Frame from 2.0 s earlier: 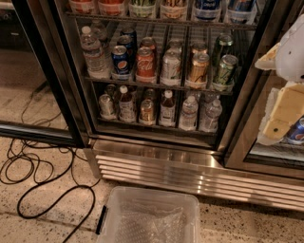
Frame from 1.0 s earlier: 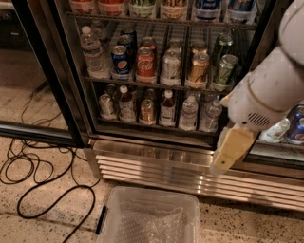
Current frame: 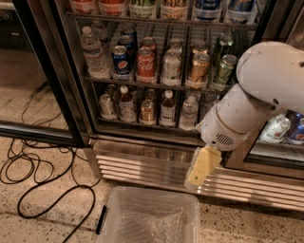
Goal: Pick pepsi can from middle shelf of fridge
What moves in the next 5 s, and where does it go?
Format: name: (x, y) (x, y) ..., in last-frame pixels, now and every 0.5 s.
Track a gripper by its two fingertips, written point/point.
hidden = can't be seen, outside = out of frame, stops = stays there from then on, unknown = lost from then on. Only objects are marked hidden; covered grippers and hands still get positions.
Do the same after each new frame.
robot gripper: (190, 187)/(196, 127) (170, 190)/(185, 134) (154, 188)/(177, 138) (148, 186)/(175, 139) (139, 188)/(169, 143) (128, 186)/(163, 144) (124, 177)/(161, 140) (121, 170)/(160, 135) (114, 149)/(155, 119) (107, 135)/(150, 108) (101, 129)/(144, 101)

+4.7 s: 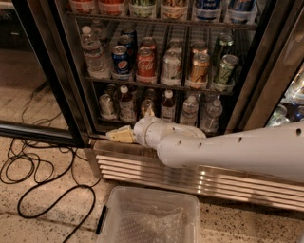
robot gripper: (106, 135)/(150, 108) (99, 125)/(142, 98) (92, 119)/(135, 91) (88, 114)/(131, 86) (87, 107)/(131, 81) (89, 97)/(133, 76) (92, 88)/(133, 72) (96, 83)/(133, 70) (102, 79)/(135, 66) (106, 74)/(135, 63) (107, 70)/(133, 60)

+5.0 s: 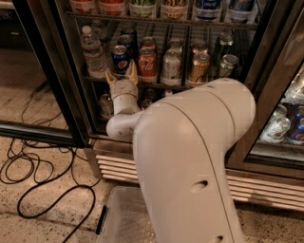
blue Pepsi can: (121, 61) (121, 61) (121, 61) (120, 60) (117, 59) (117, 57) (117, 56) (118, 56) (120, 58) (123, 62) (124, 63)
robot gripper: (107, 70)/(133, 60) (107, 69)/(133, 59) (107, 68)/(132, 58) (107, 67)/(131, 57) (106, 68)/(128, 56) (106, 65)/(129, 55) (106, 63)/(129, 54) (107, 61)/(129, 53) (108, 61)/(132, 55) (110, 61)/(134, 58) (112, 61)/(136, 59)

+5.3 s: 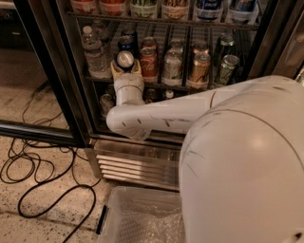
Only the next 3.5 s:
blue Pepsi can: (125, 63) (125, 63) (122, 59) (119, 55) (122, 56) (126, 67) (127, 78) (127, 78)
blue Pepsi can: (126, 49) (126, 50) (125, 51) (124, 53) (123, 56) (122, 59) stops
blue Pepsi can: (129, 41) (129, 42) (128, 42) (128, 44) (128, 45) (127, 48) stops
robot gripper: (113, 61)/(137, 59) (113, 61)/(137, 60) (109, 59)/(134, 57) (105, 56)/(131, 54) (108, 57)/(134, 57) (112, 66)/(138, 69) (113, 76)/(139, 81) (113, 76)/(139, 81)

